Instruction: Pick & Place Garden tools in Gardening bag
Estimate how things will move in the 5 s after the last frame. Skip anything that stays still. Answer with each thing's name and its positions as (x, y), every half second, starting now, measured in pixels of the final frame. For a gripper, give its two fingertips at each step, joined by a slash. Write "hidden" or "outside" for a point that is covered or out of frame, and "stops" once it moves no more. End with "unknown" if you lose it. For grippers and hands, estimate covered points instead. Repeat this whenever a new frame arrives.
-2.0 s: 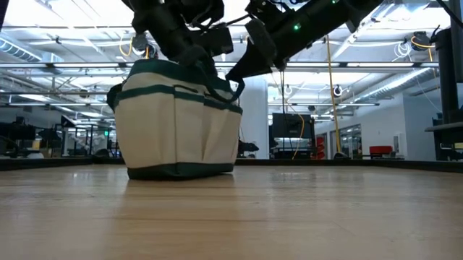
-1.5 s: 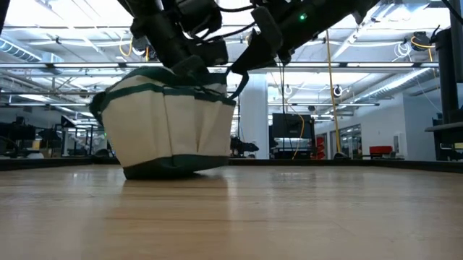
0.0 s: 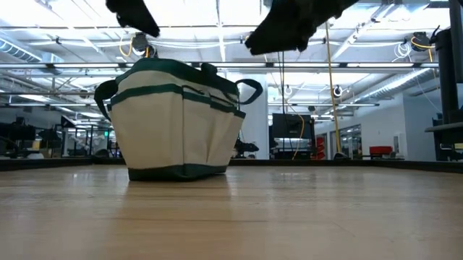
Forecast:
robot's left gripper: (160, 38)/(160, 35) (129, 4)/(129, 3) outside outside outside (89, 1)/(89, 1) (90, 14)/(90, 14) (96, 26)/(94, 25) (96, 30)/(94, 29) (95, 31)/(93, 30) (98, 39)/(96, 38)
robot's right gripper: (247, 46)/(252, 53) (262, 0)/(263, 6) outside outside outside outside (366, 17)/(366, 17) (372, 23)/(372, 23) (370, 32)/(370, 32) (368, 42)/(368, 42) (368, 54)/(368, 54)

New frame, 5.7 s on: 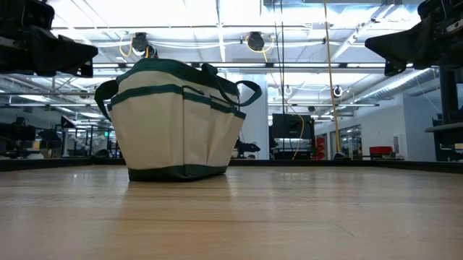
robot's left gripper: (95, 49)/(93, 49) (99, 59)/(97, 58) stops

